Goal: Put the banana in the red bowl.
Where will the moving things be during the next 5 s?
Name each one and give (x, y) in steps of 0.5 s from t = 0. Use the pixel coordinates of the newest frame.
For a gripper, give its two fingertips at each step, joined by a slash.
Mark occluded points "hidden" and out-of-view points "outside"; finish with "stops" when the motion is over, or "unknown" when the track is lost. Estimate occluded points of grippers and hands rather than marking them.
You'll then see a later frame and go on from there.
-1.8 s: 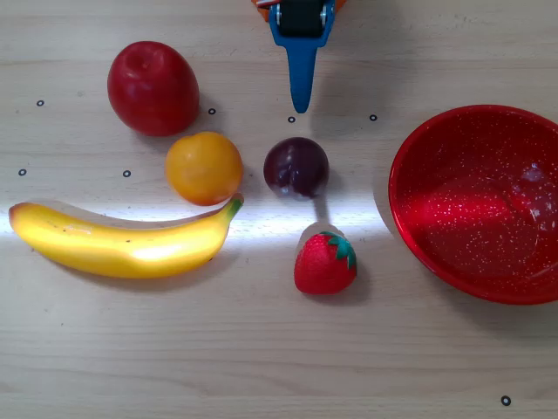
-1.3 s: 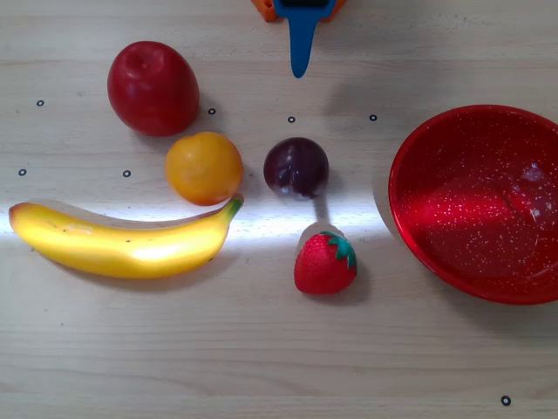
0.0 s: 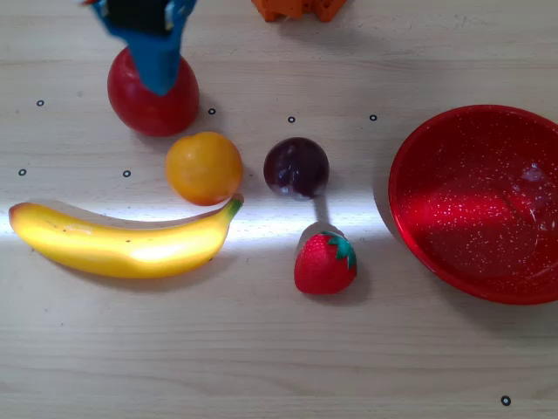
yellow banana: (126, 244) (126, 244) (126, 244) (126, 244) (126, 244) (126, 244) (126, 244) (126, 240) (128, 230) (124, 219) (127, 204)
orange-yellow round fruit: (204, 168) (204, 168) (204, 168) (204, 168) (204, 168) (204, 168) (204, 168) (204, 168) (203, 167) (194, 148) (194, 150)
blue robot gripper: (164, 84)/(160, 93) (128, 154)/(116, 205) (113, 186)/(86, 291) (116, 192)/(86, 311) (120, 196)/(88, 322) (115, 195)/(79, 322) (114, 194)/(84, 316) (116, 194)/(100, 299) (117, 194)/(112, 276) (119, 195)/(117, 264) (119, 179)/(104, 254)

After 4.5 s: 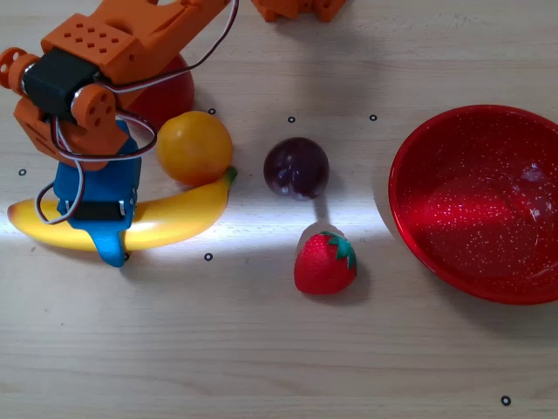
yellow banana: (124, 219) (127, 204) (155, 106) (289, 79) (427, 86) (471, 142) (490, 196) (488, 191) (485, 201) (481, 210) (483, 209)
blue robot gripper: (119, 195)/(117, 264) (119, 179)/(104, 254) (150, 94)/(126, 158) (290, 70)/(292, 127) (430, 74)/(463, 128) (461, 113)/(516, 166) (454, 145)/(528, 188) (450, 114)/(468, 128) (378, 97)/(387, 108) (307, 81)/(307, 87) (298, 111)/(297, 118)

